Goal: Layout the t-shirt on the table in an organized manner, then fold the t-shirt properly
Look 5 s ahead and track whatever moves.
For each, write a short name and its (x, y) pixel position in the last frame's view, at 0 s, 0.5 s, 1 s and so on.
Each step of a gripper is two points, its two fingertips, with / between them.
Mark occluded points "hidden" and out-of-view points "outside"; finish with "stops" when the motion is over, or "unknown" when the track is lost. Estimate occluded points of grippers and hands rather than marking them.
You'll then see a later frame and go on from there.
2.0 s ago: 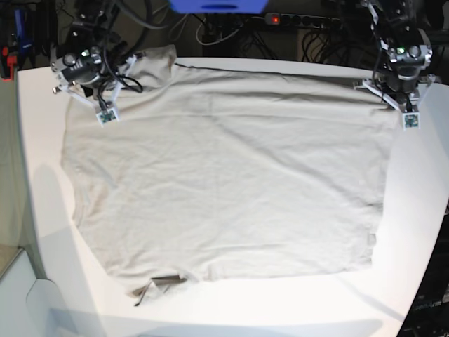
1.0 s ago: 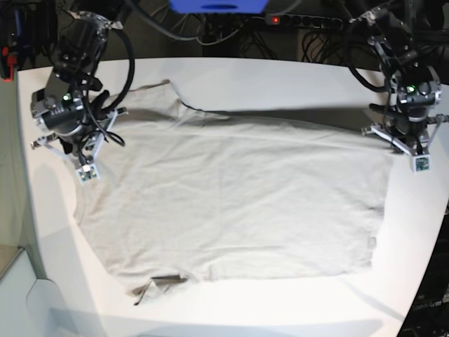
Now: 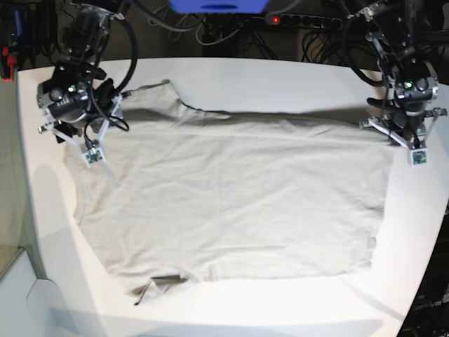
robot's right gripper: (111, 120)/(85, 129) (115, 122)/(90, 130) (109, 127)/(108, 127) (96, 147)/(95, 147) (113, 122)/(84, 133) (117, 120)/(87, 131) (111, 128)/(104, 130) (101, 148)/(96, 149) (105, 128)/(95, 132) (111, 123)/(99, 127) (115, 120)/(98, 127)

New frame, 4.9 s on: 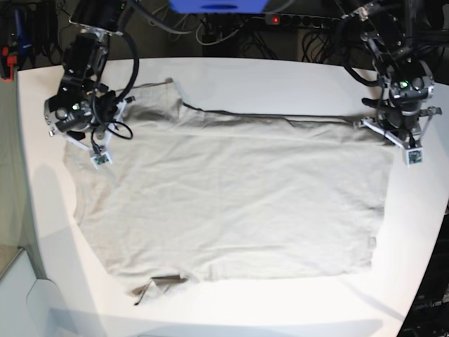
light grey t-shirt: (223, 193) (223, 194) (223, 195) (224, 199) (224, 201) stops
robot's left gripper: (392, 141)/(391, 141) (392, 140)/(391, 140) (390, 140)/(389, 140) (393, 159)/(391, 159) (392, 161)/(391, 161) (388, 161)/(387, 161) (387, 164)/(386, 164) (397, 168)/(377, 172) (405, 148)/(385, 151) (394, 144)/(375, 147) (380, 154)/(379, 154)
robot's right gripper: (115, 120)/(97, 127) (113, 125)/(111, 126) (97, 143)/(95, 144) (96, 176)/(94, 176) (107, 179)/(105, 180) (122, 185)/(113, 188) (117, 183)/(104, 187) (104, 173)/(90, 178) (103, 157)/(90, 162) stops

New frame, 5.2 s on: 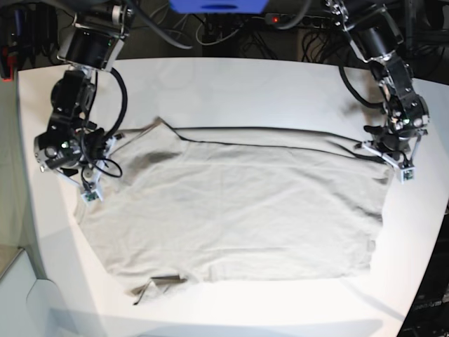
light grey t-shirt: (224, 204) (224, 204) (224, 203) (223, 203) (220, 168) (220, 164) (218, 160) (217, 157) (216, 152) stops
robot's left gripper: (380, 154)/(379, 154) (380, 154)/(379, 154) (380, 153)/(379, 154) (381, 145)/(380, 145) (389, 115)/(387, 115) (387, 106)/(386, 106) (388, 108)/(386, 108) (388, 107)/(387, 107) (389, 106)/(388, 106) stops
robot's right gripper: (103, 156)/(90, 161) (97, 149)/(75, 155) (95, 151)/(75, 155) (87, 147)/(85, 147) (70, 114)/(68, 115) (70, 107)/(68, 107) (76, 91)/(74, 91) (78, 86)/(69, 89) (73, 81)/(51, 85) (72, 83)/(50, 88) (76, 77)/(48, 84)

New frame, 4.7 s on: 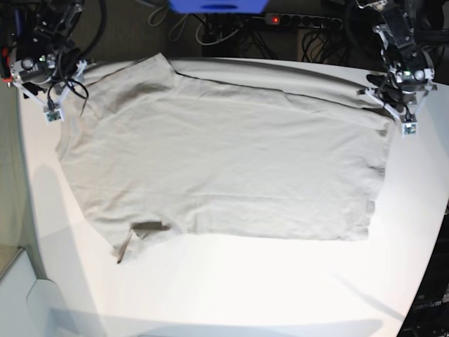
robot's right gripper: (73, 80)/(49, 85) (79, 79)/(52, 86) (87, 94)/(59, 101) (98, 98)/(70, 106) (106, 95)/(79, 103) (107, 95)/(79, 102) (106, 98)/(97, 101) (102, 99)/(99, 100) (102, 97)/(81, 102) (101, 97)/(80, 103) (116, 102)/(106, 106)

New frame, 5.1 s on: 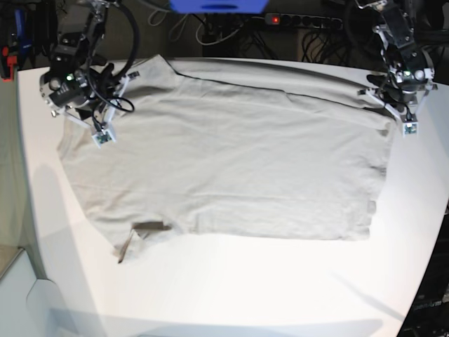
robot's left gripper: (389, 103)/(388, 103) (389, 103)/(387, 103) (389, 103)/(388, 103) (389, 103)/(388, 103) (405, 100)/(382, 102) (413, 105)/(387, 108) (416, 192)/(389, 196) (384, 223)/(360, 228) (379, 207)/(358, 213) (375, 206)/(358, 211) (366, 204)/(365, 205)
robot's right gripper: (115, 103)/(109, 106) (109, 113)/(106, 114) (104, 163)/(101, 164) (114, 172)/(110, 173) (112, 171)/(88, 180) (111, 182)/(86, 191) (100, 217)/(79, 222) (95, 235)/(75, 236) (102, 213)/(83, 213) (104, 211)/(101, 211) (102, 214)/(101, 214)

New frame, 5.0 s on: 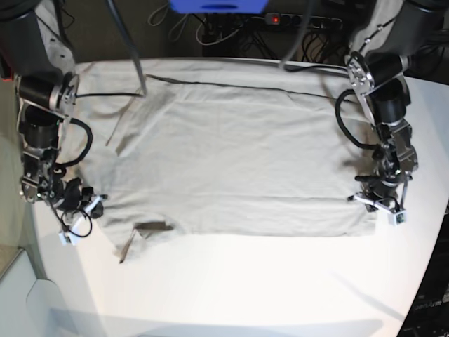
light grey t-shirt: (217, 151) (215, 147) (216, 137) (218, 127) (218, 122) (218, 116) (218, 111) stops
robot's left gripper: (366, 204)/(365, 205) (371, 191)/(370, 191) (379, 193)/(378, 194) (382, 172)/(382, 172) (380, 151)/(379, 152) (392, 142)/(391, 142) (387, 124)/(386, 125) (384, 117)/(382, 118) (394, 115)/(376, 118) (394, 113)/(375, 117) (392, 112)/(374, 115)
robot's right gripper: (102, 214)/(101, 214) (89, 231)/(88, 231) (79, 208)/(78, 208) (81, 173)/(79, 173) (79, 147)/(77, 147) (79, 136)/(78, 137) (82, 127)/(81, 127) (84, 120)/(75, 125) (70, 140)/(49, 151) (105, 179)/(85, 189) (123, 178)/(106, 185)

